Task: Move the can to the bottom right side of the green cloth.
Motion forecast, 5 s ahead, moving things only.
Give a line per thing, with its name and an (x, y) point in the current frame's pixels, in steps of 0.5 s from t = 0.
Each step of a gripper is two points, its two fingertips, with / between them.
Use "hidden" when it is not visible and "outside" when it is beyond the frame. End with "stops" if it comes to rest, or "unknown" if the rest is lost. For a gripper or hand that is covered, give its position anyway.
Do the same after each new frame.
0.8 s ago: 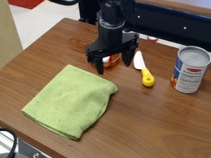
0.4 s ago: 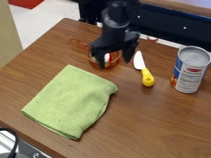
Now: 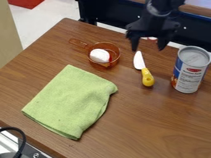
blue and white can: (190, 69) (190, 69) (190, 69) (190, 69) (191, 72) (189, 76) (182, 84) (172, 96) (163, 108) (153, 120) (141, 131)
black gripper: (134, 51)/(161, 50) (161, 41)/(189, 44) (179, 39)/(208, 44) (184, 47)/(210, 56) (182, 57)/(210, 68) (179, 65)/(207, 77) (172, 74)/(199, 87) (164, 85)/(190, 100) (156, 95)/(183, 112) (148, 104)/(174, 123) (138, 111)/(165, 130)

